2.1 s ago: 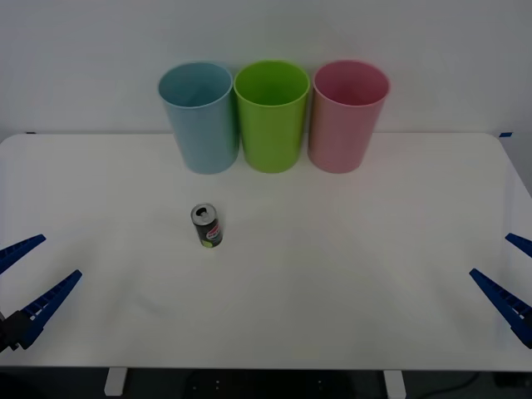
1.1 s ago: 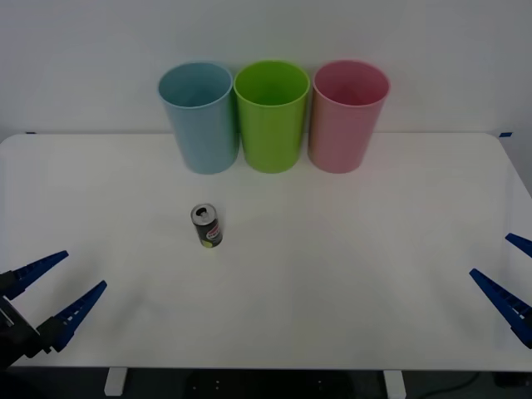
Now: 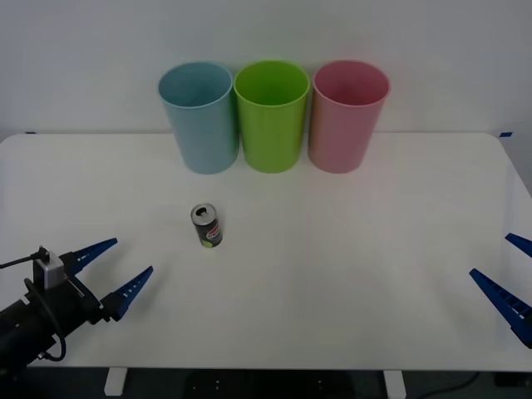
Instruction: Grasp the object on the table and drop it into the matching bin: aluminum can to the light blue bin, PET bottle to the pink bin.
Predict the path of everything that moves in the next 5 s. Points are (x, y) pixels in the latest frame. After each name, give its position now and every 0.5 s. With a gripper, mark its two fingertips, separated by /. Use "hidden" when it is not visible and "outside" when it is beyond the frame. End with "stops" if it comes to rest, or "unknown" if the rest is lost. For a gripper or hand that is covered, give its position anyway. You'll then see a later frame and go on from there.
black Pepsi can: (207, 225) (207, 225) (207, 225) (207, 225) (207, 225) (207, 225) (207, 225) (206, 225) (196, 219) (165, 199) (134, 179)
robot's left gripper: (147, 267)/(114, 242) (173, 257)/(140, 233) (195, 252)/(161, 227) (207, 245)/(175, 220) (223, 238)/(190, 214) (232, 232)/(199, 210) (228, 229)/(201, 212) (216, 220)/(213, 219) (206, 214)/(204, 212) (173, 200)/(171, 199) (145, 173)/(143, 172)

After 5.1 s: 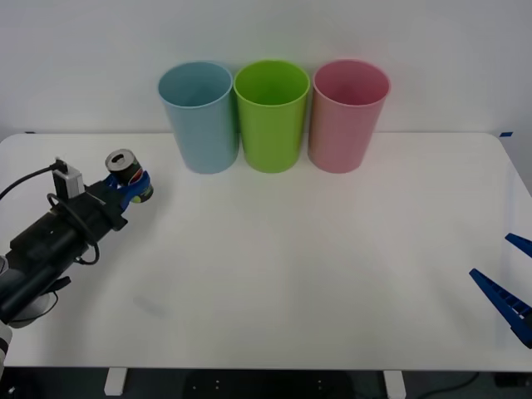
black Pepsi can: (130, 176) (124, 136) (119, 96) (131, 64) (154, 51) (172, 46) (176, 44) (177, 44) hidden hidden hidden
robot's left gripper: (141, 169)/(139, 168) (127, 130)/(125, 129) (128, 88)/(126, 87) (142, 54)/(140, 53) (164, 43)/(162, 42) (184, 39)/(181, 39) (182, 39)/(180, 38) (191, 39)/(174, 38) (206, 38)/(163, 36) (213, 33)/(171, 32) (184, 47)/(145, 43)

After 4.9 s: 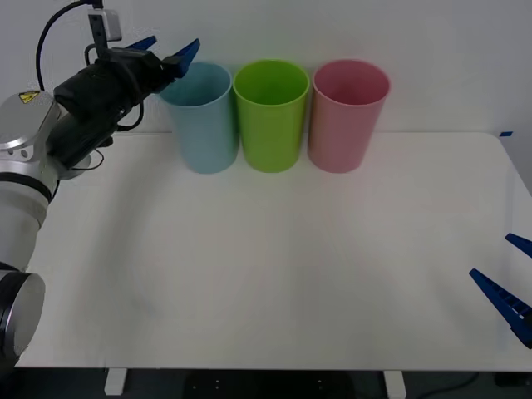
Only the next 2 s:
robot's left gripper: (193, 41)/(153, 39) (159, 65)/(121, 58) (119, 109)/(84, 93) (73, 163)/(39, 138) (48, 216)/(14, 184)

